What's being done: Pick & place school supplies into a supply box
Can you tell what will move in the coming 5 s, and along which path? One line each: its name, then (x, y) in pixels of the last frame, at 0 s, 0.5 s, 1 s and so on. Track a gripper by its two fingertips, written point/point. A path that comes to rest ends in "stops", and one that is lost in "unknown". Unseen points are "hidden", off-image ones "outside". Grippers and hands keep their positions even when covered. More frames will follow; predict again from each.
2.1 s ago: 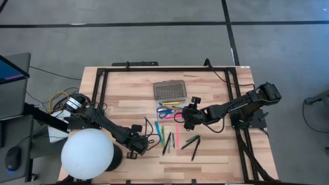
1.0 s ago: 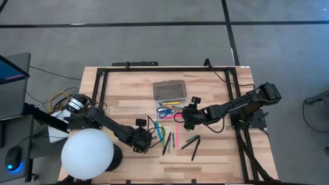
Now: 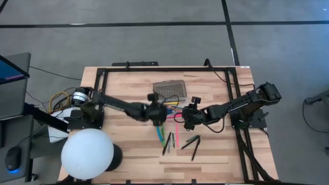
robot's left gripper: (162, 106)/(162, 107) (168, 103)/(168, 104) (167, 100)/(168, 103) (164, 107)/(164, 111) (155, 114)/(154, 117) (142, 118)/(142, 121) stops
robot's right gripper: (184, 111)/(185, 107) (184, 111)/(185, 107) (184, 111)/(185, 107) (184, 126)/(184, 122) (186, 134)/(185, 131) (185, 147)/(184, 143) (189, 148)/(188, 144) (190, 148)/(190, 144) (190, 147)/(189, 143) (190, 146)/(190, 144) (191, 143)/(191, 140)

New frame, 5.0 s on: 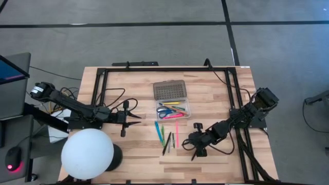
gray-green pen: hidden (192, 133) (191, 127) (192, 122) (192, 119) stops
black pen: (192, 141) (192, 136) (192, 131) (192, 130) (191, 129) (191, 129) stops
robot's right gripper: (191, 143)/(191, 140) (192, 135)/(192, 133) (193, 131)/(193, 129) (193, 130)/(193, 129) (191, 130)/(191, 129) stops

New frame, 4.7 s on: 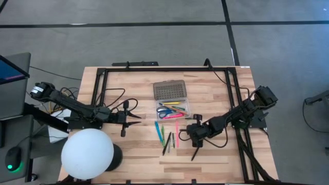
black pen: (190, 129) (188, 128) hidden (172, 104) stops
robot's left gripper: (142, 118)/(141, 122) (142, 118)/(141, 122) (142, 118)/(141, 122) (142, 118)/(141, 122) (142, 118)/(141, 122) (141, 125)/(140, 129) (149, 130)/(148, 133) (161, 130)/(160, 133) (160, 131)/(158, 134) (157, 129)/(156, 131) (154, 127)/(153, 130)
robot's right gripper: (190, 130)/(190, 130) (188, 129)/(188, 129) (178, 122)/(178, 122) (173, 107)/(173, 107) (172, 107)/(173, 105) (171, 115)/(171, 112) (173, 130)/(172, 127) (182, 133)/(181, 130) (185, 137)/(185, 134) stops

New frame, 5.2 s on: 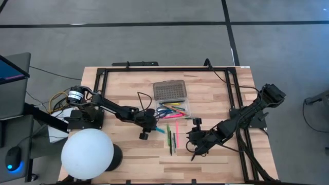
blue marker: (155, 128) (155, 128) (154, 127) (152, 127) (156, 120) (161, 113) (166, 106) (168, 103) (168, 107) (169, 111) (169, 115)
robot's left gripper: (154, 127)/(153, 129) (154, 126)/(153, 129) (151, 126)/(151, 128) (152, 125)/(151, 127) (156, 124)/(155, 126) (165, 118)/(164, 120) (167, 105)/(167, 107) (168, 102)/(168, 104) (168, 104)/(168, 107) (165, 96)/(166, 101) (157, 98)/(157, 103)
robot's right gripper: (187, 137)/(187, 134) (187, 137)/(187, 134) (187, 137)/(187, 134) (187, 137)/(187, 134) (187, 137)/(187, 134) (187, 137)/(187, 134) (187, 137)/(187, 134) (187, 135)/(186, 132) (187, 135)/(186, 132) (187, 135)/(187, 132) (194, 126)/(194, 124)

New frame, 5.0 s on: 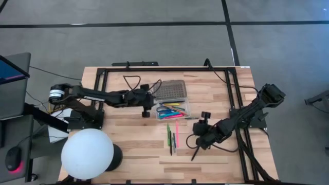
gray-green pen: (192, 118) (192, 118) (192, 118) (192, 118) (191, 119) (191, 119) (191, 120) (185, 114) (179, 108) (178, 105) (178, 106)
robot's left gripper: (157, 98)/(157, 103) (149, 113)/(149, 118) (145, 114)/(145, 120) stops
robot's right gripper: (194, 126)/(194, 124) (193, 120)/(194, 117) (192, 119)/(193, 116) (193, 121)/(193, 118) (194, 121)/(194, 121) (194, 126)/(194, 126) (192, 129)/(192, 129) (184, 132)/(184, 132) (177, 112)/(177, 112) (177, 107)/(177, 106) (176, 111)/(176, 109)

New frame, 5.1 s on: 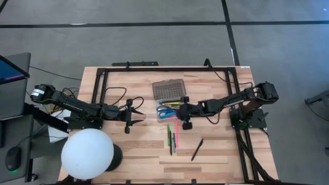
black pen: (171, 143) (171, 143) (171, 143) (171, 143) (172, 143) (173, 143) (174, 143) (174, 143) (174, 143) (174, 143) (177, 143)
robot's left gripper: (144, 114)/(144, 120) (147, 120)/(145, 126) (161, 125)/(159, 130) (170, 131)/(167, 135) (172, 132)/(169, 136) (170, 131)/(167, 135) (167, 132)/(165, 136) (167, 132)/(164, 136) (166, 132)/(164, 136) (165, 131)/(162, 136) (163, 133)/(161, 135)
robot's right gripper: (176, 115)/(176, 112) (178, 133)/(177, 130) (183, 142)/(182, 139) (186, 144)/(185, 141) stops

